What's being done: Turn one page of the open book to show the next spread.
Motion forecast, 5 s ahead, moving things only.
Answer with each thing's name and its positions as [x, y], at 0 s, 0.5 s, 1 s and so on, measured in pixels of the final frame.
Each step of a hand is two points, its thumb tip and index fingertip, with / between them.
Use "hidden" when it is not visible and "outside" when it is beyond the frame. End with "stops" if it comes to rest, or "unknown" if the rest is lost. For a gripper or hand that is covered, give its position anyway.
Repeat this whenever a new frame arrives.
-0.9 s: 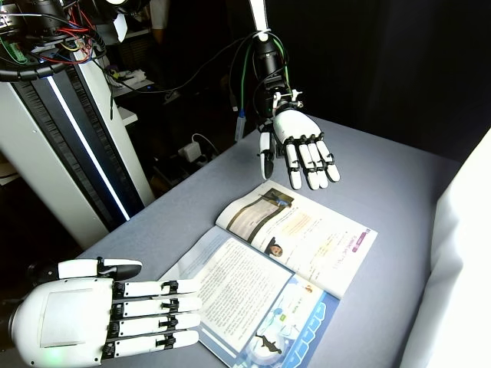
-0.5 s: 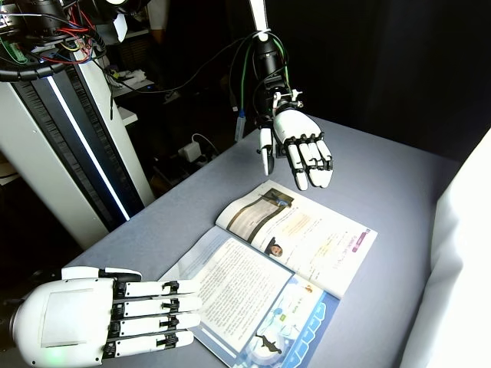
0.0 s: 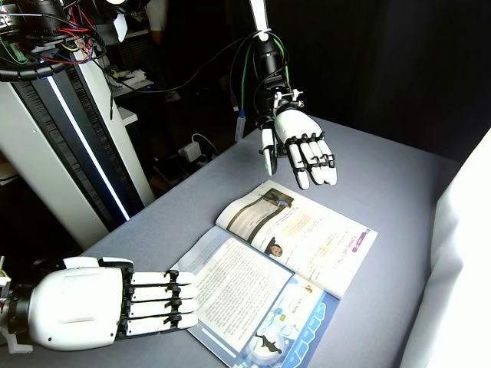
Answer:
printed book page: [247, 301] [247, 301] [247, 301] [249, 298] [261, 288] [273, 278] [283, 265] [286, 243] [297, 235] stops
left robot hand: [131, 265]/[193, 278] [131, 263]/[190, 278] [132, 262]/[187, 278] [136, 259]/[189, 275] [154, 250]/[207, 262] [172, 240]/[225, 249] [190, 228]/[243, 232] [207, 202]/[259, 199] [223, 165]/[272, 153] [245, 131]/[284, 119] [233, 133]/[278, 118]
right robot hand: [271, 174]/[305, 188] [272, 173]/[308, 186] [272, 172]/[311, 185] [274, 171]/[314, 183] [277, 170]/[317, 179] [280, 168]/[320, 175] [284, 165]/[325, 169] [290, 156]/[335, 156] [303, 138]/[352, 132] [315, 127]/[361, 124] [325, 120]/[363, 117]

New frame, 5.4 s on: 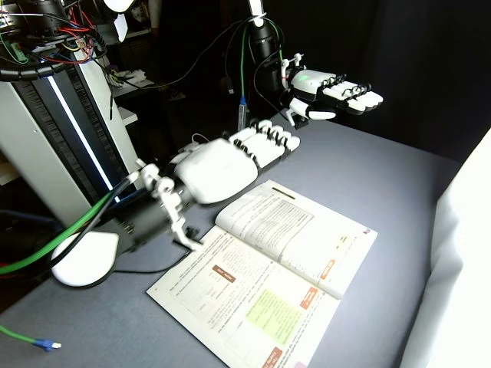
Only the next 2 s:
left robot hand: [217, 143]/[269, 123] [180, 199]/[247, 197] [150, 231]/[218, 249] [134, 232]/[194, 252] [120, 227]/[172, 245]
right robot hand: [334, 115]/[363, 110] [295, 132]/[344, 120] [276, 141]/[330, 130] [271, 146]/[326, 137] [268, 151]/[324, 142]

